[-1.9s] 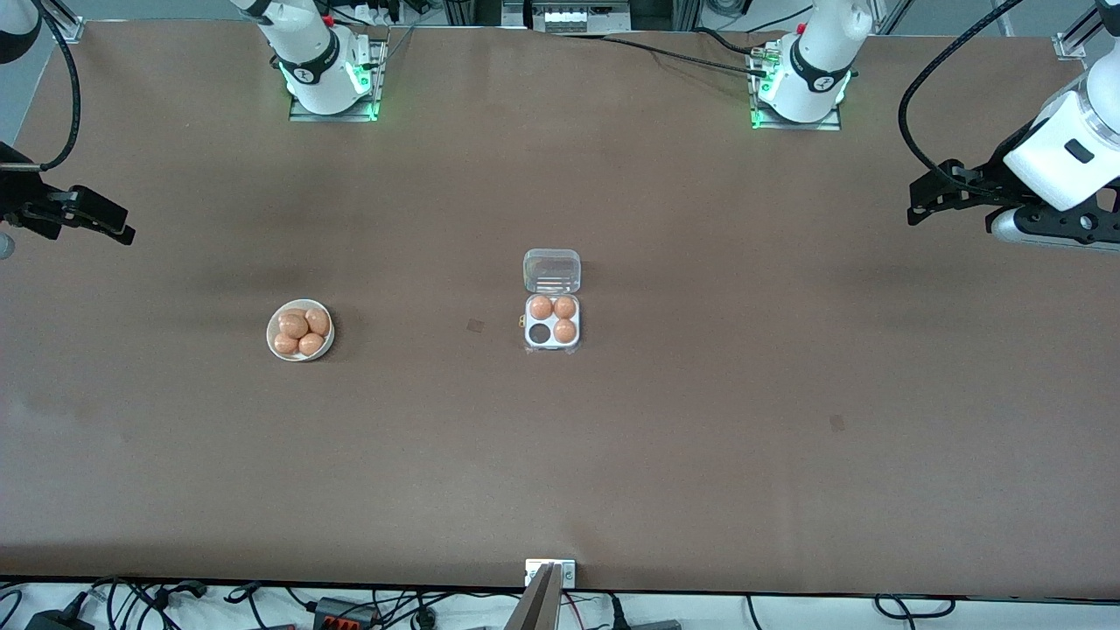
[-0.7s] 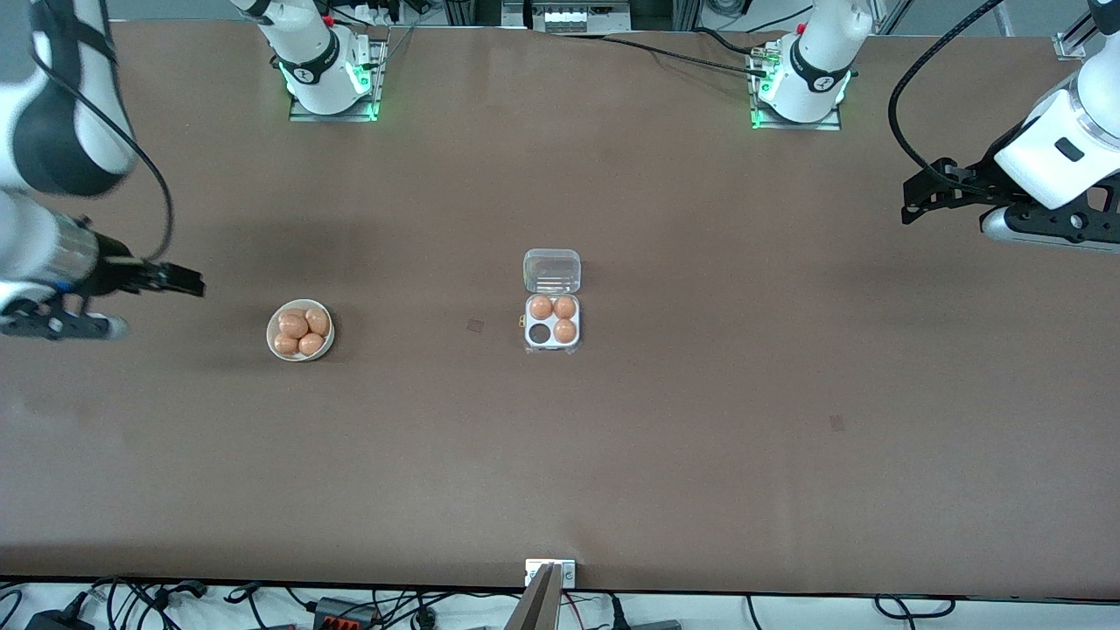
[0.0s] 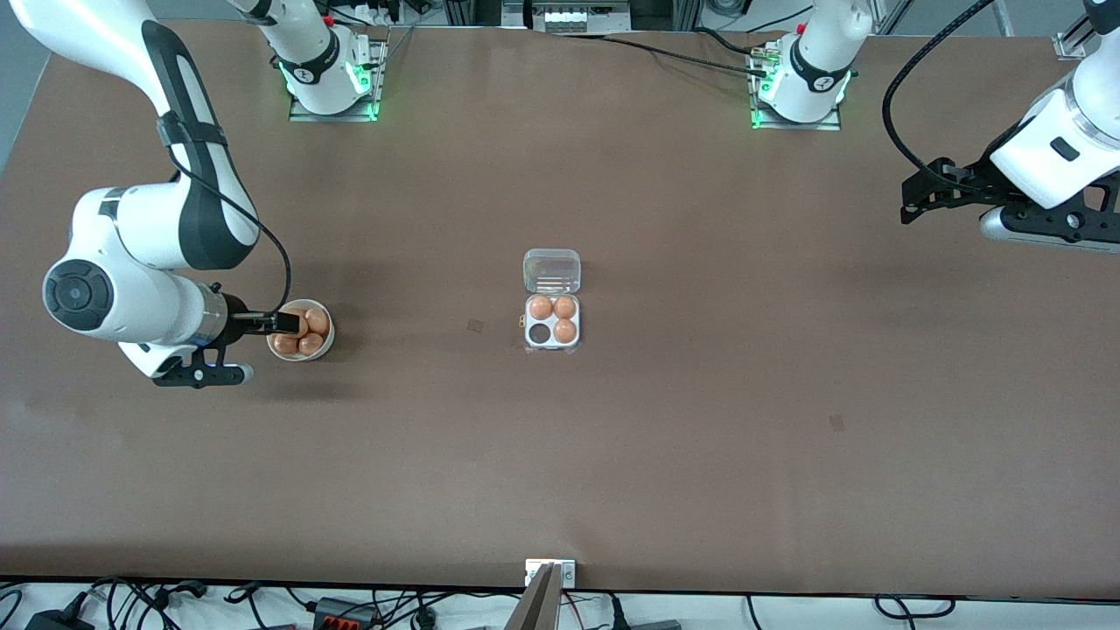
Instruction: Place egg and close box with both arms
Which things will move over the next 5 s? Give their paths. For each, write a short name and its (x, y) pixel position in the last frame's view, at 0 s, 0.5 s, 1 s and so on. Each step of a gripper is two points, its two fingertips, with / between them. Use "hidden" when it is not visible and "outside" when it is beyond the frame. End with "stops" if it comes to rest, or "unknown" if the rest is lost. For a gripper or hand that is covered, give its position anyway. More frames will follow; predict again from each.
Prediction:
brown egg: (294, 326) (294, 326) (294, 326) (313, 333) (335, 342) (436, 356) (534, 334) stops
robot's right gripper: (242, 329)/(293, 329) (260, 330)/(307, 331) (270, 327)/(316, 328) (284, 328)/(307, 329) (295, 341)/(321, 339) (424, 361)/(449, 356) (515, 335)/(539, 332) (529, 324)/(552, 322) (527, 325)/(551, 324) (514, 334)/(562, 334) (371, 349)/(429, 357)

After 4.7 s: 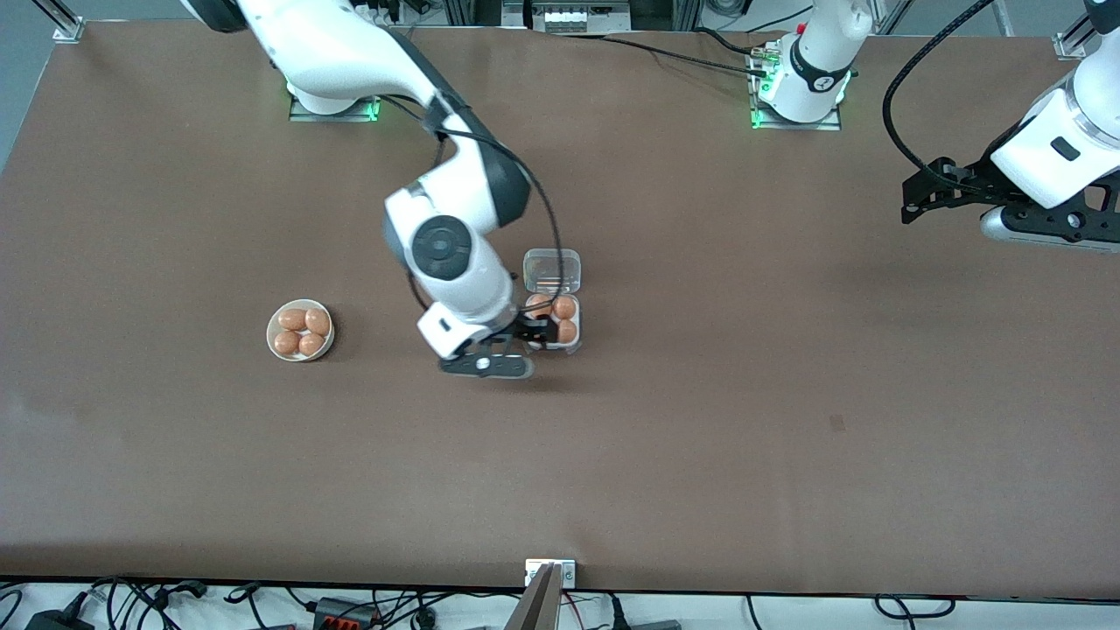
robot's left gripper: (905, 218)/(978, 226) (905, 217)/(978, 226) (905, 217)/(978, 226) (904, 217)/(977, 226) (895, 215)/(968, 225) (893, 215)/(966, 225) (894, 215)/(967, 225) (894, 215)/(967, 225) (888, 192)/(960, 201) (831, 155)/(888, 169) (693, 171)/(698, 173)
robot's right gripper: (487, 341)/(538, 344) (326, 345)/(385, 355) (229, 340)/(289, 353) (116, 320)/(180, 332) (78, 286)/(145, 295) (80, 260)/(146, 269) (86, 248)/(153, 251) stops

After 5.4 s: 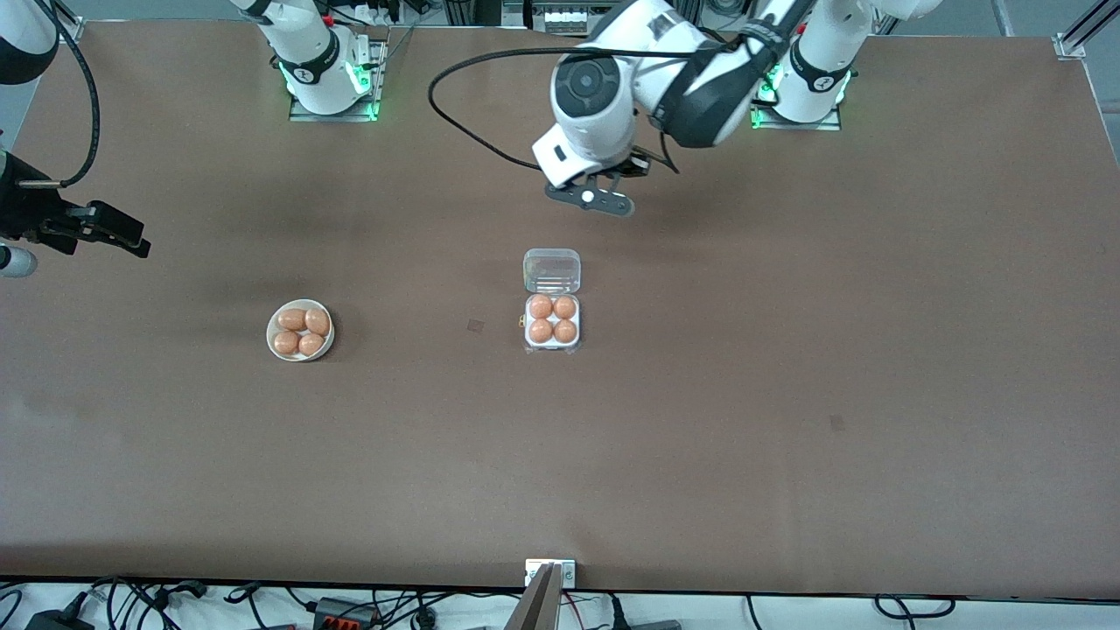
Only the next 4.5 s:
clear plastic egg box lid: (551, 270) (551, 270) (551, 286) (551, 303) (551, 319) stops
robot's left gripper: (611, 173)/(612, 173) (563, 202)/(563, 202) (551, 266)/(552, 266) (571, 302)/(572, 302) (637, 240)/(639, 241) (734, 223)/(762, 235) (857, 199)/(928, 212) (950, 202)/(1024, 205) (911, 215)/(980, 212) (909, 206)/(978, 204)

